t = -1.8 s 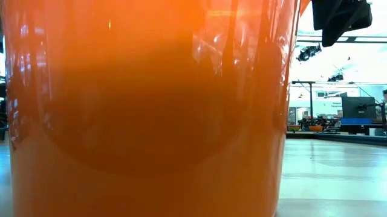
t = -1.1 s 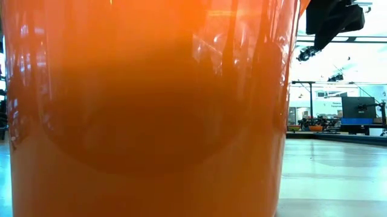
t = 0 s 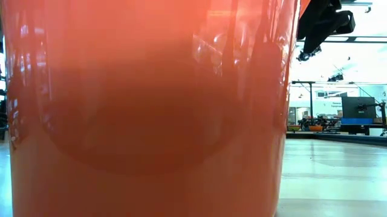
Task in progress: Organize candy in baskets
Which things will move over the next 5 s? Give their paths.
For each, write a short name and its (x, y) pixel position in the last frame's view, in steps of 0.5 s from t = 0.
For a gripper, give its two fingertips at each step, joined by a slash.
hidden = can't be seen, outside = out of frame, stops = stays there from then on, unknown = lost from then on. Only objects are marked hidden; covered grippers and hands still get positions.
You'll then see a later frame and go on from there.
right gripper: (306, 53)/(298, 39) (306, 53)/(298, 39) (306, 53)/(298, 39) (306, 53)/(298, 39) (304, 55)/(296, 41) (299, 57)/(291, 44) (296, 58)/(288, 46) outside outside outside outside

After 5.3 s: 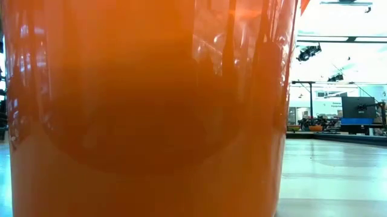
right gripper: outside outside outside outside outside outside outside outside outside (335, 60)/(324, 49) (338, 55)/(330, 42)

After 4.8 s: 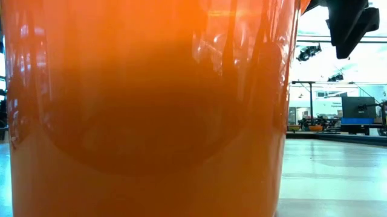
right gripper: (341, 58)/(334, 45) (334, 52)/(324, 36) (302, 43)/(301, 40) (287, 36)/(286, 34) (282, 34)/(282, 32) (280, 34)/(279, 32) (277, 34)/(276, 32) (275, 35)/(274, 32) (273, 35)/(272, 33) (271, 36)/(270, 34) (269, 38)/(268, 36)

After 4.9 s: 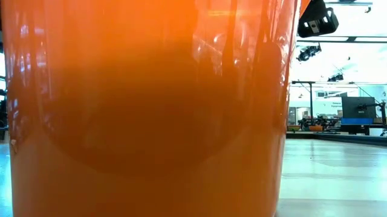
right gripper: (269, 37)/(268, 35) (268, 40)/(267, 38) (268, 40)/(267, 38) (268, 40)/(267, 38) (268, 40)/(267, 38) (268, 40)/(267, 38) (268, 40)/(267, 38) (268, 40)/(267, 38) (268, 40)/(267, 38) (266, 42)/(265, 39) (258, 46)/(257, 44)

